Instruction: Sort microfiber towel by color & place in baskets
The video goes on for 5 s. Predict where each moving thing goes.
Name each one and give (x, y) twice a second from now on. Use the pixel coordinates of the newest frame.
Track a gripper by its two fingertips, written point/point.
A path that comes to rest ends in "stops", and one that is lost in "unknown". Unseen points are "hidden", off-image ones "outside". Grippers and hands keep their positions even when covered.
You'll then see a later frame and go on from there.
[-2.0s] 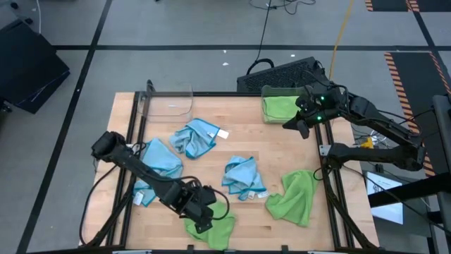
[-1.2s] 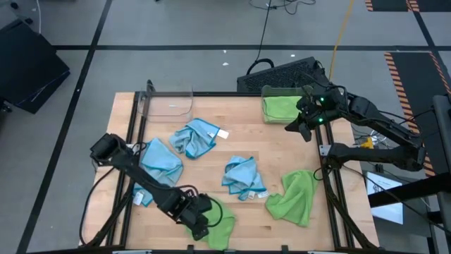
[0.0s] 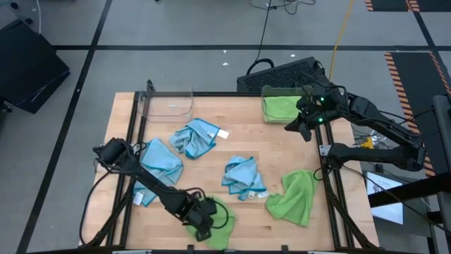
green microfiber towel: (211, 224) (211, 225) (211, 225) (209, 221) (205, 199) (203, 165) (206, 149) (208, 139) (213, 132) (214, 130) (216, 127)
robot's left gripper: (207, 215)/(209, 225) (207, 214)/(209, 221) (203, 212)/(205, 219) (203, 201)/(203, 201) (205, 162)/(205, 163) (203, 138)/(203, 138) (211, 113)/(211, 113) (213, 100)/(213, 100) (214, 96)/(214, 96) (214, 96)/(214, 96) (211, 90)/(211, 90)
robot's right gripper: (285, 129)/(285, 129) (284, 128)/(284, 128) (284, 128)/(284, 128) (283, 127)/(283, 127) (277, 123)/(277, 123) (260, 127)/(261, 124) (234, 144)/(236, 139) (218, 151)/(221, 145) (216, 149)/(218, 144) (218, 137)/(219, 136) (222, 133)/(222, 133)

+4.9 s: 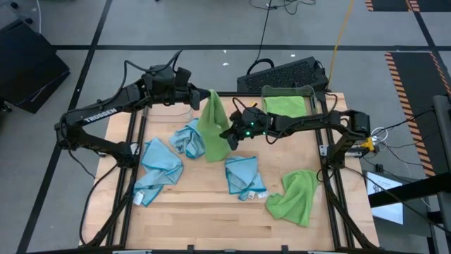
green microfiber towel: (214, 128) (224, 123) (230, 92) (232, 113) (234, 134) (235, 148) (236, 151) (239, 162) (240, 167) stops
robot's left gripper: (212, 92)/(212, 92) (210, 88)/(210, 89) (212, 78)/(212, 78) (200, 115)/(200, 115) (204, 141)/(205, 141) (208, 170)/(208, 170) (213, 154)/(213, 154) (208, 186)/(208, 186) (208, 186)/(208, 186) (209, 172)/(209, 173) (210, 158)/(211, 158)
robot's right gripper: (220, 135)/(220, 135) (240, 107)/(240, 107) (253, 70)/(253, 70) (263, 97)/(263, 97) (268, 132)/(268, 132) (277, 158)/(277, 158) (269, 139)/(269, 139) (285, 171)/(285, 171) (288, 180)/(288, 180) (276, 167)/(276, 167) (272, 157)/(272, 157)

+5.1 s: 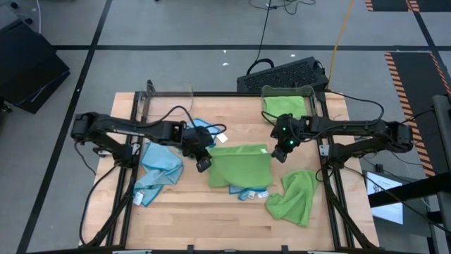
robot's left gripper: (210, 158)/(211, 158) (211, 157)/(211, 157) (211, 155)/(211, 155) (211, 151)/(211, 152) (208, 143)/(212, 149) (204, 148)/(209, 153) (207, 147)/(211, 152) (208, 148)/(211, 154) (205, 144)/(209, 150) (204, 135)/(208, 140) (202, 147)/(207, 152)
robot's right gripper: (272, 156)/(272, 156) (268, 154)/(268, 154) (267, 150)/(267, 150) (267, 149)/(267, 148) (266, 148)/(268, 147) (268, 143)/(270, 141) (267, 146)/(268, 145) (264, 151)/(264, 151) (264, 145)/(264, 145) (262, 141)/(262, 141) (269, 143)/(269, 143)

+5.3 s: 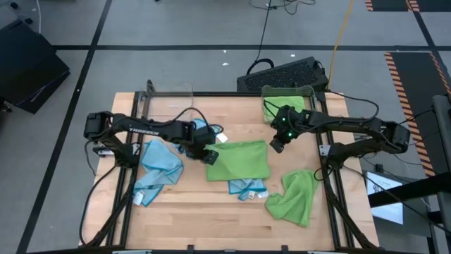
robot's left gripper: (202, 160)/(209, 163) (201, 169)/(211, 171) (205, 179)/(217, 178) (204, 178)/(215, 180) (205, 178)/(212, 181) (206, 175)/(207, 175) (206, 174)/(206, 174) (206, 174)/(206, 174) (205, 174)/(207, 175) (196, 174)/(205, 177) (183, 153)/(190, 158)
robot's right gripper: (270, 145)/(270, 145) (269, 147)/(269, 147) (276, 154)/(276, 154) (278, 156)/(278, 156) (278, 156)/(278, 156) (277, 156)/(277, 156) (273, 153)/(273, 153) (272, 154)/(272, 153) (270, 149)/(272, 146) (275, 157)/(280, 154) (261, 153)/(268, 153)

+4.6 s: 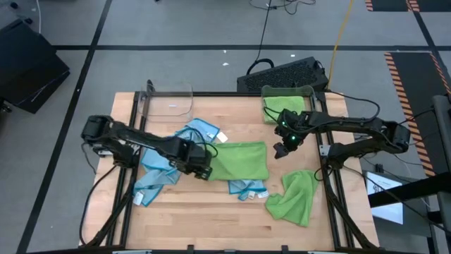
robot's left gripper: (192, 172)/(200, 175) (183, 148)/(190, 153) (184, 137)/(190, 143) (195, 133)/(201, 136) (211, 127)/(217, 131) (219, 130)/(224, 136) (213, 126)/(219, 136) (212, 125)/(219, 134) stops
robot's right gripper: (275, 158)/(280, 155) (260, 149)/(268, 150) (257, 140)/(264, 142) (263, 144)/(270, 145) (263, 145)/(269, 144) (262, 146)/(268, 146) (256, 150)/(266, 151) (256, 150)/(266, 151) (257, 146)/(267, 147) (259, 146)/(268, 147) (254, 145)/(260, 147)

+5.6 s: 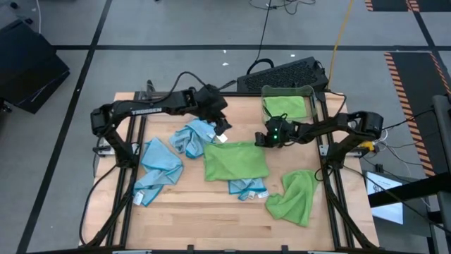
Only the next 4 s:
robot's left gripper: (225, 118)/(231, 128) (245, 132)/(247, 143) (251, 135)/(252, 145) (251, 143)/(251, 145) (247, 140)/(247, 140) (246, 137)/(246, 137) stops
robot's right gripper: (256, 144)/(257, 144) (254, 139)/(254, 139) (251, 139)/(251, 139) (249, 137)/(249, 137) (260, 143)/(266, 143) (263, 154)/(271, 156) (263, 156)/(269, 160) (259, 157)/(263, 160) (261, 155)/(262, 155)

